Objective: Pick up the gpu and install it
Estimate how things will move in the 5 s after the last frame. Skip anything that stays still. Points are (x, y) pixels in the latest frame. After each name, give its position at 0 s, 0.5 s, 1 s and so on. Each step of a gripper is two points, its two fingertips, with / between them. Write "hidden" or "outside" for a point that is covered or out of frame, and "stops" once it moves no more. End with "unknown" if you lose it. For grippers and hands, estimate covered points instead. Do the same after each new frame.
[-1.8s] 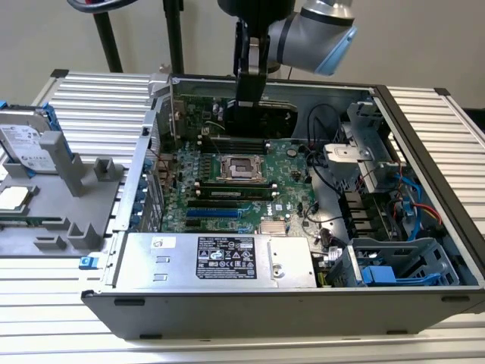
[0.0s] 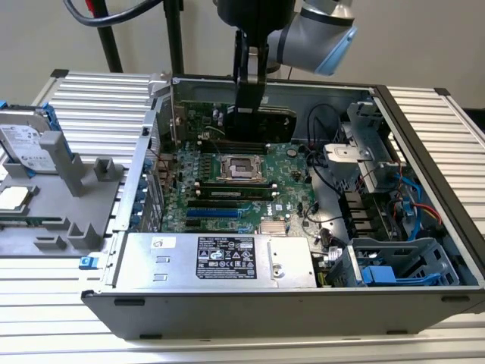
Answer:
graphics card with black cooler: (233, 122) (233, 123) (233, 123) (233, 124) (233, 124) (233, 125) (233, 126) (233, 128) (233, 129) stops
gripper: (241, 118)/(241, 118) (241, 119)/(241, 119) (241, 120)/(241, 120) (241, 120)/(241, 120) (241, 120)/(241, 120) (241, 121)/(241, 121) (241, 124)/(241, 124) (240, 125)/(240, 125) (240, 125)/(240, 125) stops

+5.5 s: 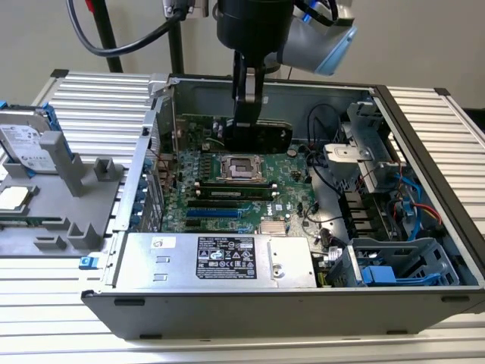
graphics card with black cooler: (233, 134) (233, 136) (233, 137) (232, 139) (232, 140) (232, 140) (232, 141) stops
gripper: (240, 131)/(240, 131) (240, 133)/(240, 133) (240, 135)/(240, 135) (239, 137)/(239, 137) (239, 137)/(239, 137) (239, 138)/(239, 138) (239, 139)/(239, 139) (239, 140)/(239, 140) stops

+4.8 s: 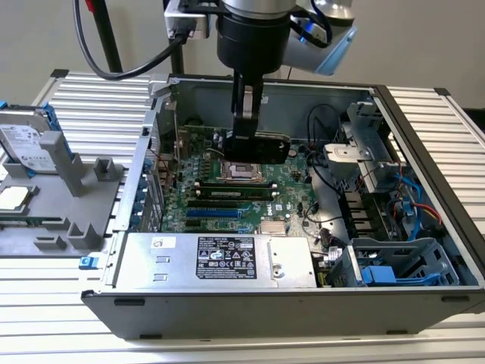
graphics card with black cooler: (232, 145) (232, 146) (232, 146) (232, 146) (232, 147) (232, 148) (232, 150) (232, 151) (231, 153) stops
gripper: (239, 142)/(239, 142) (239, 143)/(239, 143) (239, 144)/(239, 144) (239, 144)/(239, 144) (239, 145)/(239, 145) (239, 146)/(239, 146) (239, 147)/(239, 147) (238, 150)/(238, 150) (238, 152)/(238, 152) stops

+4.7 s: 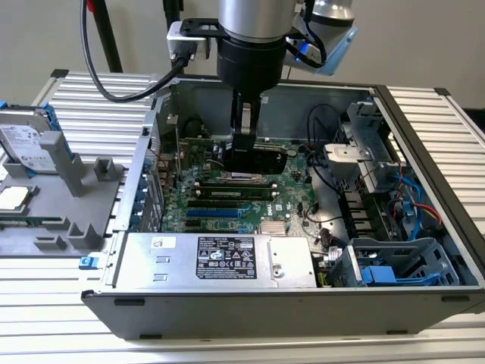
graphics card with black cooler: (231, 155) (231, 156) (231, 157) (231, 157) (230, 159) (230, 161) (230, 163) (230, 165) (229, 169) (228, 172) (227, 174)
gripper: (238, 154)/(238, 154) (238, 155)/(238, 155) (238, 156)/(238, 156) (238, 156)/(238, 156) (238, 156)/(238, 156) (238, 157)/(238, 157) (237, 160)/(237, 160) (237, 163)/(237, 163) (236, 167)/(236, 167) (235, 170)/(235, 170) (234, 173)/(234, 173)

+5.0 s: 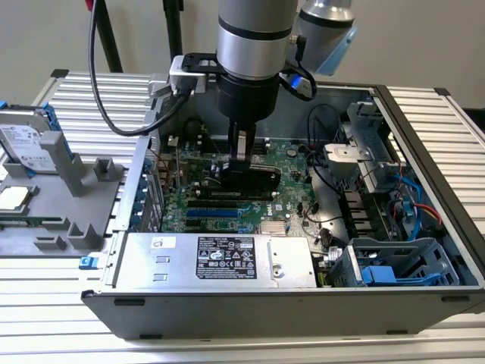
graphics card with black cooler: (227, 174) (227, 178) (227, 181) (226, 183) (226, 184) (225, 185) (225, 185) (224, 185) (224, 186) (223, 187) (220, 188)
gripper: (234, 173)/(234, 173) (234, 177)/(234, 177) (234, 180)/(234, 180) (234, 182)/(234, 182) (233, 184)/(233, 184) (232, 185)/(232, 185) (232, 185)/(232, 185) (231, 185)/(231, 185) (231, 185)/(231, 185) (231, 185)/(231, 185) (228, 187)/(228, 187)

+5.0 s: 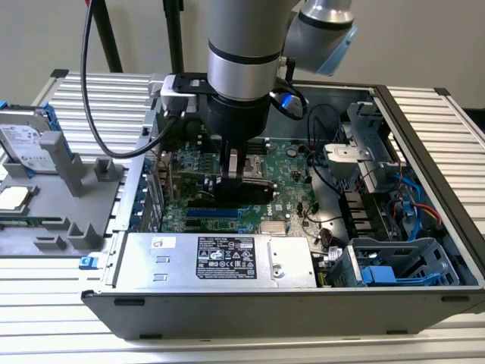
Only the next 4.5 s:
graphics card with black cooler: (220, 188) (218, 190) (216, 192) (214, 194) (212, 195) (210, 197) (208, 198) (205, 199) stops
gripper: (228, 187)/(228, 187) (226, 189)/(226, 189) (224, 192)/(224, 192) (221, 193)/(221, 193) (219, 195)/(219, 195) (217, 197)/(217, 197) (215, 197)/(215, 197) (212, 198)/(212, 198) stops

